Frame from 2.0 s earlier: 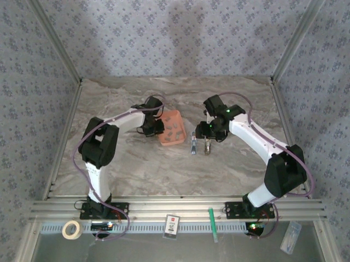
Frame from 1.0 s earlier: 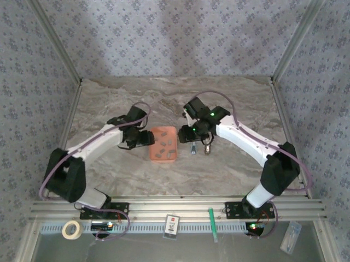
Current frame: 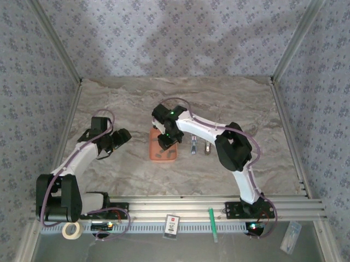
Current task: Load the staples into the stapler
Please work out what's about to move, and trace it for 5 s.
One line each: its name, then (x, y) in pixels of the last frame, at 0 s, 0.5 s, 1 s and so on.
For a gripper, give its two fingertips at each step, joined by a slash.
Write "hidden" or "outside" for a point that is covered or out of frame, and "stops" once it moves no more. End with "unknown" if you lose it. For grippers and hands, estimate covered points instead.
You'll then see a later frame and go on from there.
robot's left gripper: (118, 145)/(128, 137) (118, 146)/(128, 137) (118, 146)/(128, 137) (119, 146)/(129, 137) (119, 145)/(130, 136) (126, 137)/(138, 135) (145, 136)/(155, 147) stops
robot's right gripper: (166, 147)/(171, 143) (162, 147)/(167, 143) (160, 145)/(166, 141) (161, 145)/(165, 142) (162, 143)/(164, 141) (172, 137)/(174, 137) (200, 164)/(202, 164) (206, 169)/(209, 169) stops

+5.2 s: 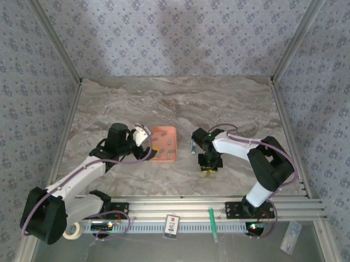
robot's left gripper: (147, 136)/(157, 148) (148, 136)/(158, 149) (149, 129)/(160, 140) (151, 127)/(162, 138) stops
robot's right gripper: (206, 171)/(210, 171) (207, 167)/(209, 167) (212, 147)/(214, 147) (209, 145)/(211, 145) (208, 146)/(210, 146) (208, 146)/(210, 146) (208, 146)/(209, 146) (208, 146)/(209, 146) (208, 146)/(209, 146) (207, 146)/(209, 146) (205, 144)/(210, 144)

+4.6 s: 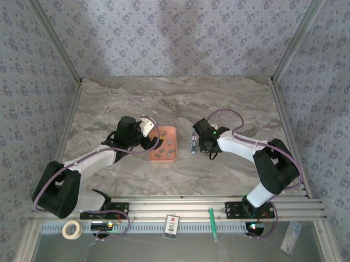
robot's left gripper: (152, 128)/(162, 138) (151, 127)/(162, 137) (138, 123)/(152, 127) (120, 132)/(133, 128) (117, 135)/(130, 130) (118, 136)/(131, 132) (118, 137)/(131, 132) (118, 137)/(131, 132) (118, 137)/(131, 132) (128, 128)/(140, 130) (137, 130)/(148, 136)
robot's right gripper: (207, 146)/(210, 147) (204, 142)/(209, 142) (188, 138)/(195, 137) (165, 149)/(169, 142) (162, 151)/(160, 144) (162, 151)/(160, 146) (163, 153)/(161, 147) (162, 151)/(161, 148) (162, 150)/(162, 148) (169, 149)/(169, 146) (185, 163)/(188, 162)

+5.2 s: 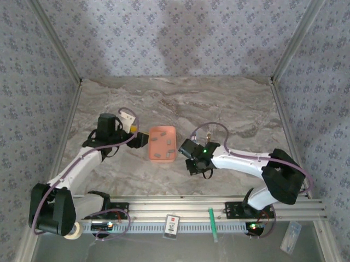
robot's left gripper: (137, 129)/(149, 136) (138, 130)/(150, 136) (138, 130)/(149, 136) (138, 130)/(149, 136) (138, 130)/(150, 136) (138, 130)/(150, 136) (137, 130)/(149, 136) (136, 121)/(149, 127) (134, 123)/(148, 129) (136, 125)/(150, 131) (137, 125)/(150, 131)
robot's right gripper: (194, 168)/(196, 168) (204, 170)/(207, 170) (206, 170)/(211, 170) (204, 169)/(210, 170) (203, 170)/(209, 171) (204, 171)/(208, 171) (204, 165)/(206, 165) (198, 150)/(200, 151) (195, 146)/(197, 146) stops

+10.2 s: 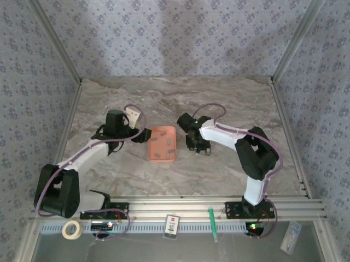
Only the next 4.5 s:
light blue stapler: (196, 143) (196, 143) (196, 143) (196, 143) (196, 143) (196, 143) (197, 144) (197, 149) (196, 152) (196, 153)
grey staple strip: hidden (197, 147) (197, 147) (197, 147) (197, 147) (197, 147) (197, 149) (197, 153) (196, 156) (195, 157)
robot's left gripper: (137, 125)/(150, 131) (140, 124)/(152, 129) (160, 118)/(170, 125) (186, 119)/(194, 124) (195, 128)/(203, 131) (196, 132)/(203, 134) (198, 133)/(203, 135) (199, 138)/(203, 139) (200, 144)/(203, 145) (194, 136)/(200, 139)
robot's right gripper: (195, 147)/(200, 147) (199, 137)/(207, 137) (209, 147)/(216, 150) (208, 156)/(212, 160) (203, 153)/(206, 157) (200, 154)/(202, 157) (200, 154)/(202, 157) (201, 154)/(203, 157) (201, 155)/(203, 157) (201, 151)/(205, 154)

